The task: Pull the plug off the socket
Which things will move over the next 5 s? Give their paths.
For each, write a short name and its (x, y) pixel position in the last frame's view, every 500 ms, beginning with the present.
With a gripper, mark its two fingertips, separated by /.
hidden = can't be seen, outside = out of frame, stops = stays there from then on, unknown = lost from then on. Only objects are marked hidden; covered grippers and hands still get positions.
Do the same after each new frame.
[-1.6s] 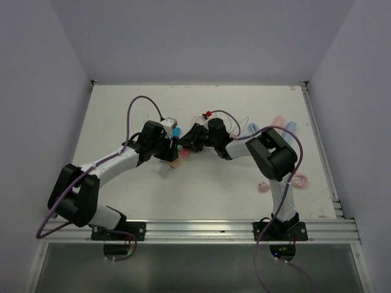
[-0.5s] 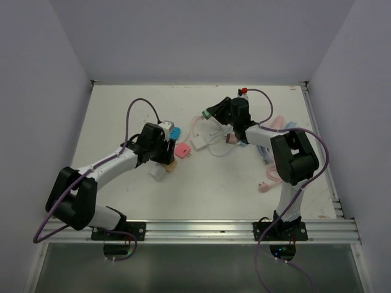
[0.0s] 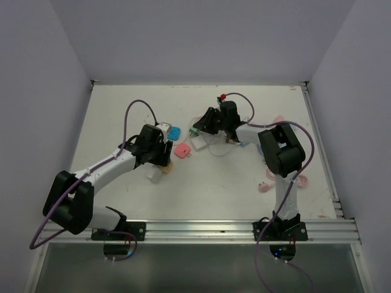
tan cube socket: (165, 166) (171, 170) (176, 173) (178, 173) (178, 172) (178, 172) (178, 172) hidden hidden hidden hidden
white charger plug: (154, 175) (159, 178) (164, 180) (166, 179) (166, 179) (166, 179) (166, 179) (166, 179) (174, 176) (189, 167) (197, 167)
robot's left gripper: (157, 158)/(169, 161) (159, 159)/(170, 163) (171, 163)/(184, 171) (168, 150)/(187, 159) (118, 141)/(140, 137) (113, 143)/(135, 138) (113, 143)/(135, 138) (113, 143)/(135, 138) (118, 143)/(139, 139) (155, 145)/(174, 151) (183, 161)/(198, 176)
robot's right gripper: (194, 126)/(198, 128) (192, 132)/(205, 135) (205, 137)/(220, 135) (201, 161)/(215, 151) (186, 173)/(195, 157) (179, 182)/(187, 164) (178, 180)/(189, 167) (176, 178)/(186, 166) (178, 175)/(187, 166) (208, 166)/(218, 159) (208, 170)/(218, 163)

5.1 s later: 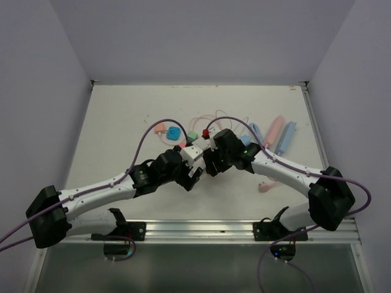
tan cube socket: hidden (210, 169) (210, 169) (207, 170) (203, 170) (217, 165) hidden hidden (261, 164) stops
white charger plug: (197, 168) hidden hidden hidden hidden (191, 164) hidden hidden hidden hidden (162, 145)
robot's left gripper: (185, 164)/(199, 178) (190, 166)/(201, 178) (195, 170)/(200, 175) (190, 172)/(195, 177) (186, 173)/(192, 178) (188, 166)/(193, 170) (164, 160)/(170, 161) (156, 153)/(163, 152) (162, 143)/(168, 142) (160, 151)/(168, 149) (155, 151)/(173, 146)
robot's right gripper: (208, 171)/(218, 164) (208, 171)/(218, 165) (208, 171)/(218, 164) (204, 172)/(214, 166) (201, 172)/(211, 167) (222, 162)/(234, 159) (226, 153)/(239, 150) (248, 164)/(261, 165) (257, 164)/(269, 168) (250, 155)/(269, 161) (254, 136)/(274, 142)

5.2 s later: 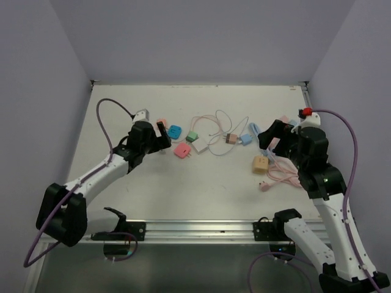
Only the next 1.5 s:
robot's left gripper: (151, 144)/(170, 139) (99, 116)/(124, 109) (68, 145)/(92, 134) (75, 156)/(96, 143)
robot's right gripper: (260, 134)/(282, 140) (294, 135)/(321, 140) (299, 152)/(327, 159) (299, 153)/(325, 159)

